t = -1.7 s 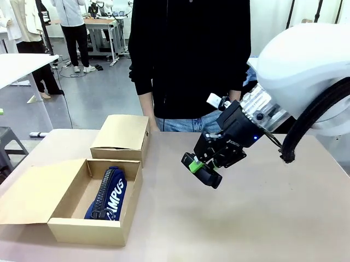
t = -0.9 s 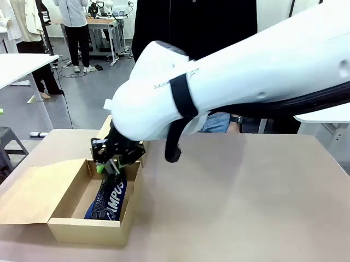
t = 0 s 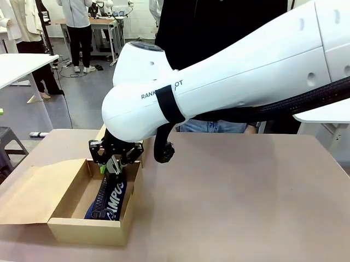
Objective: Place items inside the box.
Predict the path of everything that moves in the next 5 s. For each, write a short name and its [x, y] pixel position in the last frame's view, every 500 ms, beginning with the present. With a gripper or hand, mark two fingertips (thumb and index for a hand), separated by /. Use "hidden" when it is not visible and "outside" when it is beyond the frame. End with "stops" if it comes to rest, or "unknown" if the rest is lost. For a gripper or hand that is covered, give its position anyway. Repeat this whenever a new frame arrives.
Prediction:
black stapler: [114, 168] [123, 180] [131, 189] stops
hand on the right: [242, 143]/[247, 150] [240, 143]/[245, 149] [239, 142]/[243, 149] [240, 142]/[244, 149] [240, 142]/[245, 149] [240, 142]/[244, 148] [239, 142]/[244, 148] [239, 141]/[243, 148] [237, 140]/[241, 147] [235, 139]/[240, 146] [234, 139]/[238, 146]
robot's left gripper: [0, 115]/outside [0, 115]/outside [0, 115]/outside [0, 115]/outside [0, 115]/outside [0, 115]/outside [0, 115]/outside [0, 115]/outside [1, 114]/outside [43, 128]/[48, 139] [28, 153]/[39, 136]
robot's right gripper: [120, 171]/[99, 171] [122, 172]/[97, 171] [125, 171]/[93, 170] [135, 168]/[105, 162] [201, 151]/[187, 130] [281, 148]/[285, 119] [297, 149]/[303, 119] stops

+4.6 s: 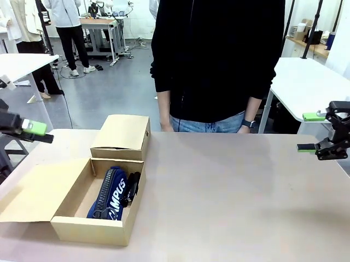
black stapler: [131, 189] [131, 189] [131, 189] [131, 189] [131, 189] [131, 189] [131, 189] [131, 189] [131, 189] [131, 189] [143, 189]
cardboard box with hinged lid: [80, 200] [80, 200] [80, 200] [80, 200] [80, 200] [81, 200] [81, 200] [81, 200] [80, 200] [82, 199] [88, 199]
blue CAMPUS pencil case: [109, 196] [109, 196] [109, 196] [109, 196] [109, 196] [109, 196] [109, 196] [109, 196] [109, 196] [110, 196] [122, 196]
robot's left gripper: [44, 136]/[51, 141] [26, 158]/[37, 137] [25, 162]/[35, 133] [20, 174]/[33, 147] [0, 191]/[12, 167] [9, 205]/[21, 183] [11, 203]/[25, 181] [5, 200]/[24, 175] outside/[12, 186] outside/[16, 186] [13, 211]/[31, 185]

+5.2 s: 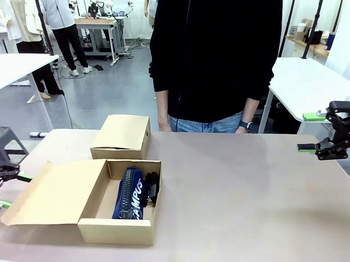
cardboard box with hinged lid: [92, 200] [93, 201] [94, 201] [94, 201] [93, 200] [90, 196] [108, 190] [120, 194] [121, 199] stops
robot's left gripper: [13, 210]/[30, 184] [20, 205]/[35, 179] [16, 208]/[31, 182] [20, 213]/[36, 188] [32, 216]/[49, 192] [35, 202]/[50, 176] [50, 169]/[68, 142] [112, 188]/[129, 162] [118, 209]/[136, 184] [115, 176]/[124, 153] [84, 151]/[87, 144]

